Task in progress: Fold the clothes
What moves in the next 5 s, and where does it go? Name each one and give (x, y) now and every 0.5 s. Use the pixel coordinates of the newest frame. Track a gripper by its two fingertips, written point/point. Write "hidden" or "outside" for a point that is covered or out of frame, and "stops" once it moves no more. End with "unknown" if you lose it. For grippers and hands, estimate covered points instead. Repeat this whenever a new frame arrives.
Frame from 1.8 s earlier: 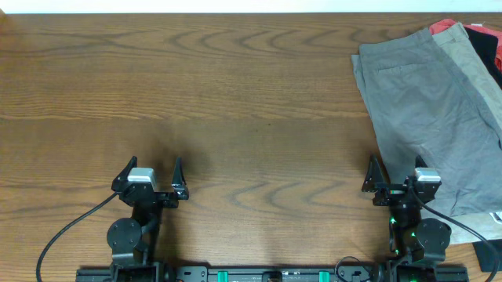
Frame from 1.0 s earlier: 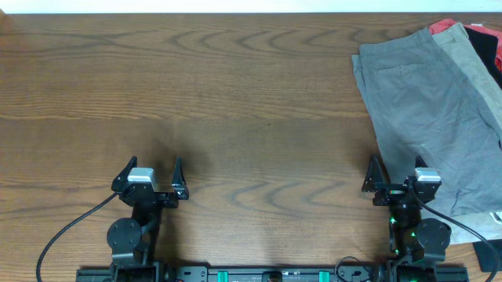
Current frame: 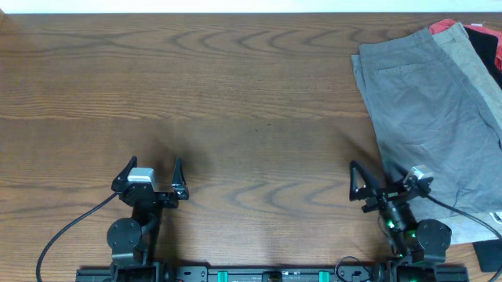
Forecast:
dark gray shorts: (433, 128) (433, 128) (433, 128) (433, 128) (433, 128) (434, 127) (435, 126) (434, 125) (364, 127) (285, 151) (270, 157)
robot's right gripper: (352, 163)/(379, 158) (356, 170)/(373, 152) (387, 87)/(428, 90) (376, 52)/(415, 54) (360, 65)/(390, 62) (364, 73)/(375, 72) (371, 71)/(371, 71) (375, 51)/(375, 51) (280, 73)/(280, 73) (186, 150)/(204, 131) (268, 96)/(308, 84)

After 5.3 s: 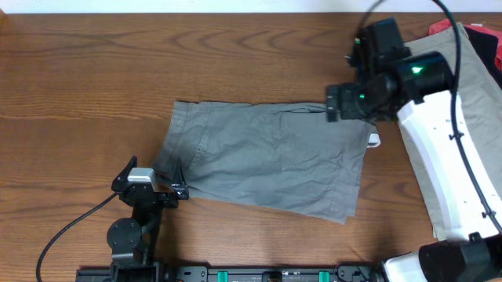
dark gray shorts: (270, 157) (270, 157) (268, 155) (267, 151) (265, 148) stops
robot's right gripper: (333, 113)/(377, 114) (335, 152)/(373, 160) (337, 166)/(357, 172) (341, 154)/(349, 157) (347, 136)/(362, 141) (357, 129)/(376, 135) (342, 167)/(345, 168) (348, 157)/(352, 159) (348, 128)/(381, 139) (400, 77)/(439, 94) (405, 78)/(444, 95)

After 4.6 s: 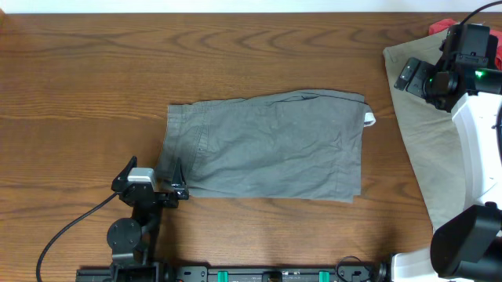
dark gray shorts: (265, 146) (265, 146) (265, 146) (265, 146) (265, 146) (265, 146) (268, 146) (278, 146) (279, 148) (253, 148) (236, 146)
robot's left gripper: (139, 158)/(179, 160) (157, 157)/(193, 164) (175, 155)/(207, 167) (140, 127)/(180, 125) (135, 132)/(169, 124) (156, 146)/(183, 137) (169, 149)/(194, 142) (189, 154)/(199, 151) (195, 158)/(196, 158) (161, 148)/(162, 148) (160, 125)/(161, 125)

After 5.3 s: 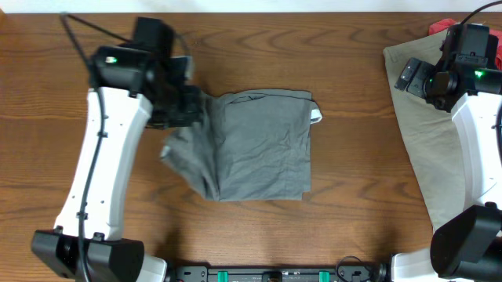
dark gray shorts: (242, 146) (257, 146) (264, 146) (267, 146) (267, 146) (267, 146) (265, 146) (265, 146) (269, 147) (275, 147) (262, 131)
robot's left gripper: (195, 118)/(196, 118) (254, 114)/(255, 114) (274, 132)/(285, 135) (260, 133)/(295, 142) (298, 143)/(299, 143) (311, 164)/(311, 165) (302, 151)/(317, 156) (202, 119)/(236, 115) (202, 147)/(228, 139) (232, 149)/(246, 147) (235, 129)/(236, 129)

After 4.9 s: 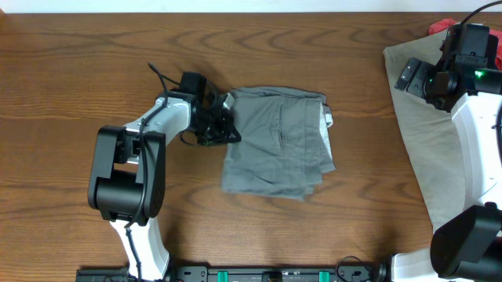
dark gray shorts: (277, 142) (204, 89) (104, 69) (107, 59) stops
robot's left gripper: (239, 137)/(239, 137) (162, 89)/(163, 89) (91, 92)/(92, 91) (106, 88)/(107, 87) (102, 88)/(110, 75) (91, 100)/(103, 73) (106, 150)/(126, 119) (125, 202)/(155, 177) (128, 207)/(163, 187) (143, 165)/(182, 165) (139, 152)/(178, 154)

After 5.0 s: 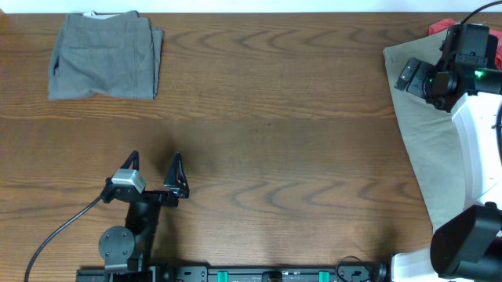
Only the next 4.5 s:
robot's left gripper: (139, 152)/(178, 154) (133, 160)/(170, 155) stops
robot's right gripper: (406, 78)/(445, 96) (406, 78)/(445, 96) (406, 78)/(445, 96) (406, 78)/(445, 96) (406, 78)/(445, 96) (421, 61)/(470, 80) (475, 115)/outside (469, 159)/outside (431, 220)/(489, 240) (424, 205)/(480, 220)

